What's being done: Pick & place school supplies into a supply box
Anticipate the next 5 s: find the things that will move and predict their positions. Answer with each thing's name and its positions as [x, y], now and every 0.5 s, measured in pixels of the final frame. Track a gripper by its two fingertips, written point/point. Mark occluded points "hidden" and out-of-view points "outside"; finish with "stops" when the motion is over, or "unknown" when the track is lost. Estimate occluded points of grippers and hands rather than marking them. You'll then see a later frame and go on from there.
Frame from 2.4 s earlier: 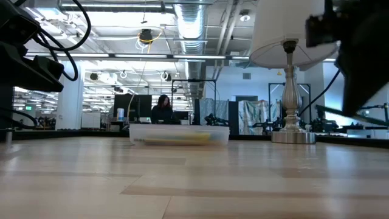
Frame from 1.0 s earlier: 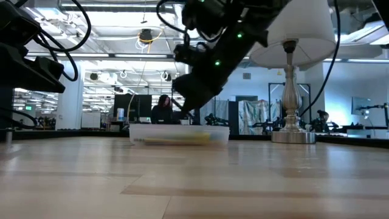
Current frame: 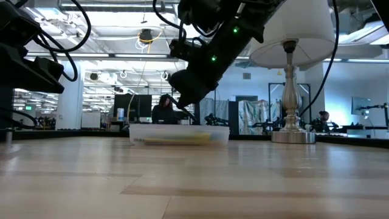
robot's right gripper: [179, 106]/[179, 106] [179, 108]/[179, 108] [183, 114]/[183, 114] [183, 115]/[184, 113] [179, 118]/[181, 116] [181, 118]/[181, 118] [183, 118]/[183, 118] [185, 118]/[185, 118] [185, 119]/[185, 119] [177, 136]/[177, 136] [178, 131]/[178, 131]

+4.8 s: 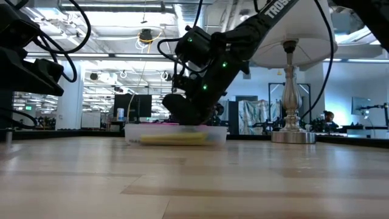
translucent supply box with pink lid: [176, 134] [176, 134] [176, 135] [177, 136] [178, 137] [183, 140] stops
robot's left gripper: [62, 92]/[53, 91] [62, 92]/[53, 91] [62, 92]/[53, 91] [62, 92]/[53, 91] [62, 92]/[53, 91] [66, 91]/[57, 90] [78, 87]/[73, 88] [97, 104]/[96, 105] [105, 110]/[105, 111] [110, 116]/[111, 117] [126, 125]/[126, 126]
robot's right gripper: [179, 134]/[179, 134] [173, 129]/[173, 129] [169, 132]/[169, 132] [164, 133]/[164, 133] [163, 139]/[163, 139] [168, 136]/[168, 136] [163, 106]/[163, 106] [198, 96]/[198, 96] [211, 104]/[211, 104] [215, 104]/[215, 104] [229, 107]/[229, 107]

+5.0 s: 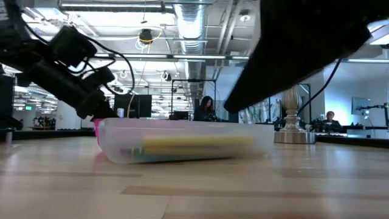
translucent supply box with pink lid: [184, 140] [197, 141] [201, 141] [202, 141] [202, 139] [200, 135] [198, 132] [187, 119] [179, 111] [177, 110] [173, 110]
robot's left gripper: [126, 125]/[126, 126] [145, 132]/[145, 133] [147, 132]/[146, 133] [148, 132]/[146, 132] [150, 121]/[148, 121] [150, 117]/[148, 117] [152, 105]/[149, 103] [153, 89]/[149, 86] [150, 84]/[144, 81] [149, 84]/[144, 81] [147, 70]/[140, 66]
robot's right gripper: [229, 107]/[229, 107] [236, 159]/[236, 159] [246, 157]/[246, 157] [247, 156]/[247, 156] [257, 157]/[257, 157] [258, 157]/[258, 157] [258, 157]/[258, 157] [257, 157]/[257, 157] [243, 155]/[243, 155] [241, 155]/[241, 155] [239, 154]/[239, 154]

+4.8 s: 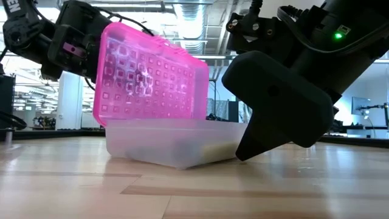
translucent supply box with pink lid: [176, 110] [170, 110] [164, 109] [166, 120] [168, 128] [162, 128] [150, 128] [140, 128] [134, 128] [136, 127] [137, 128]
robot's left gripper: [149, 78]/[142, 75] [147, 68]/[139, 64] [142, 66]/[133, 63] [142, 71]/[133, 67] [145, 109]/[140, 110] [127, 124]/[119, 123] [117, 128]/[108, 128] [108, 132]/[97, 131] [104, 130]/[93, 129] [103, 131]/[91, 130] [113, 130]/[103, 130]
robot's right gripper: [240, 154]/[240, 154] [239, 154]/[239, 154] [220, 150]/[220, 150] [222, 150]/[222, 150] [245, 148]/[245, 148] [247, 141]/[247, 141] [224, 141]/[224, 141] [218, 140]/[218, 140] stops

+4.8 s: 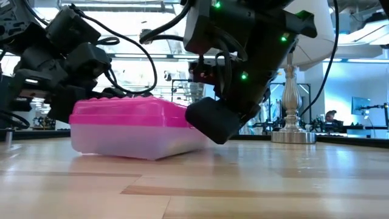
translucent supply box with pink lid: [140, 128] [132, 128] [132, 127] [131, 127] [131, 128] [132, 128] [132, 128] [133, 128] [138, 128] stops
robot's left gripper: [116, 132]/[107, 133] [107, 131]/[96, 131] [106, 131]/[95, 130] [105, 130]/[93, 130] [106, 132]/[95, 132] [106, 132]/[95, 132] [104, 132]/[92, 131] [106, 133]/[94, 133] [106, 132]/[95, 132] [107, 132]/[96, 132] [114, 138]/[106, 139]
robot's right gripper: [215, 138]/[215, 138] [218, 137]/[218, 137] [219, 137]/[219, 137] [220, 137]/[220, 137] [220, 137]/[220, 137] [220, 137]/[220, 137] [221, 137]/[221, 137] [222, 137]/[222, 137] [228, 137]/[228, 137] [237, 112]/[237, 112] [198, 65]/[198, 65]

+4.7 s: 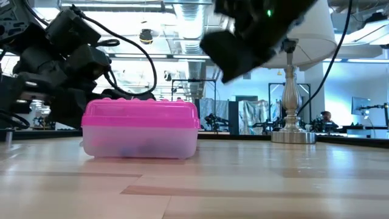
translucent supply box with pink lid: [140, 128] [140, 128] [140, 128] [139, 128] [134, 128] [129, 128] [129, 128] [128, 128] [128, 128] [132, 128] [135, 128]
robot's left gripper: [113, 135]/[104, 136] [117, 139]/[110, 141] [111, 140]/[104, 142] [111, 95]/[102, 95] [116, 94]/[107, 94] [118, 100]/[109, 101] [112, 102]/[102, 102] stops
robot's right gripper: [225, 84]/[225, 84] [180, 69]/[180, 69] [164, 82]/[164, 82] [172, 93]/[172, 93] [168, 108]/[168, 108] [161, 122]/[161, 122] [165, 122]/[165, 122] [162, 116]/[162, 116] [154, 104]/[154, 104] [164, 107]/[164, 107] [160, 103]/[160, 103]

